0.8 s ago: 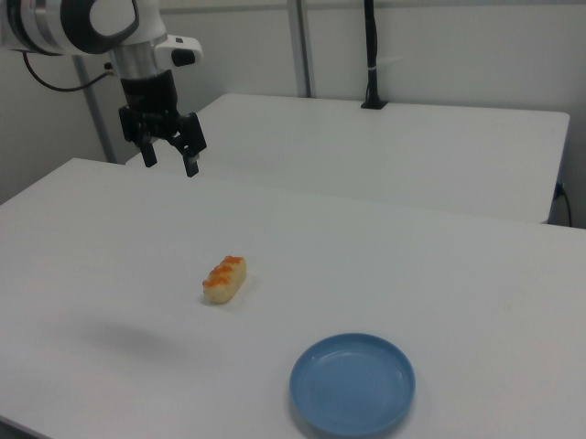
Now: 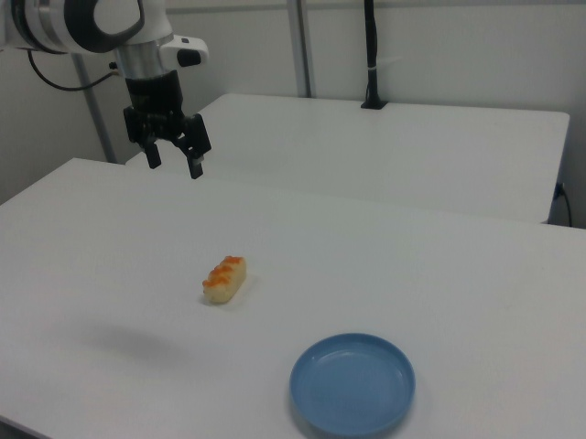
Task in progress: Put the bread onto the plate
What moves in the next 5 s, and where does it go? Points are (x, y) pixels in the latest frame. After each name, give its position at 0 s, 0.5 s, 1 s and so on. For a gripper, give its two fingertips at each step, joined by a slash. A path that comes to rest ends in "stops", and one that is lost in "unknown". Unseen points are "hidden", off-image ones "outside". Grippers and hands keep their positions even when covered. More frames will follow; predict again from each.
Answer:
toasted bread roll: (224, 279) (224, 279) (224, 279) (224, 279) (224, 279) (224, 279) (236, 276) (248, 273) (275, 292) (315, 337) (327, 355)
gripper: (196, 177)/(158, 168) (197, 182)/(159, 174) (208, 198)/(171, 189) (219, 235)/(183, 227) (234, 262)/(199, 258) (241, 279)/(208, 275) (238, 282)/(216, 279) (239, 276)/(225, 274) (286, 277)/(268, 275) (338, 356)/(317, 354) (362, 370)/(338, 367)

